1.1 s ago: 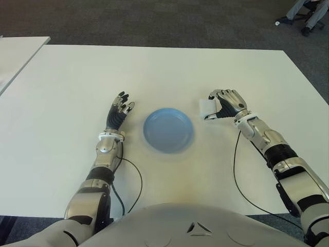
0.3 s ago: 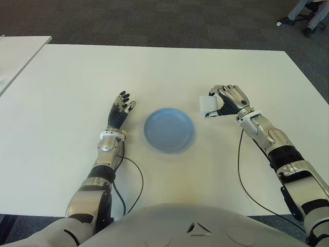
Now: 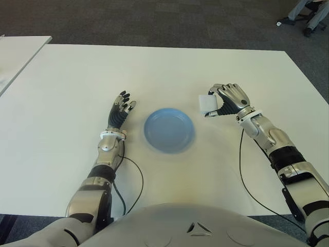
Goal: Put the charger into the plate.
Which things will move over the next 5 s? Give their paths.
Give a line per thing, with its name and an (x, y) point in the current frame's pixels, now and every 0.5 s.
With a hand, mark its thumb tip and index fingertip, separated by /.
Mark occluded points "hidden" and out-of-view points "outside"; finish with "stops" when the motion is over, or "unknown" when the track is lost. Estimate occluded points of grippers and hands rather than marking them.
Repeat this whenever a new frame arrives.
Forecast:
white charger: (208, 104) (202, 92) (185, 102) (178, 111) (173, 118) (173, 123) (173, 128) (174, 133) (172, 135) stops
left robot hand: (135, 101)/(130, 94) (136, 101)/(130, 94) (136, 101)/(131, 94) (136, 100)/(132, 94) (138, 100)/(133, 94) (138, 101)/(133, 94) (139, 101)/(134, 94) (139, 102)/(134, 95) stops
right robot hand: (205, 115)/(210, 94) (198, 105)/(204, 80) (183, 115)/(187, 91) (176, 123)/(179, 100) (172, 129)/(175, 107) (171, 133)/(174, 112) (171, 136)/(174, 117) (170, 139)/(175, 122) (169, 138)/(171, 121) (169, 136)/(165, 114) (169, 134)/(166, 111)

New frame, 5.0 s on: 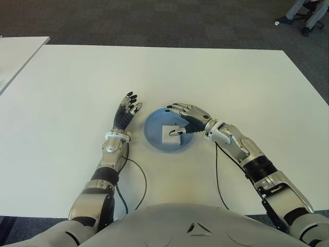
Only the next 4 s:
left robot hand: (141, 103)/(137, 96) (142, 103)/(138, 96) (142, 103)/(138, 96) (142, 103)/(139, 96) (142, 103)/(139, 96) (141, 103)/(138, 96) (141, 103)/(138, 96) (140, 103)/(137, 96) (137, 101)/(130, 94)
right robot hand: (169, 134)/(166, 111) (171, 128)/(169, 103) (181, 100)/(188, 84) (182, 99)/(191, 88) (183, 101)/(190, 91) (184, 102)/(189, 93) (185, 103)/(188, 94) (190, 104)/(192, 94) (191, 103)/(194, 93)

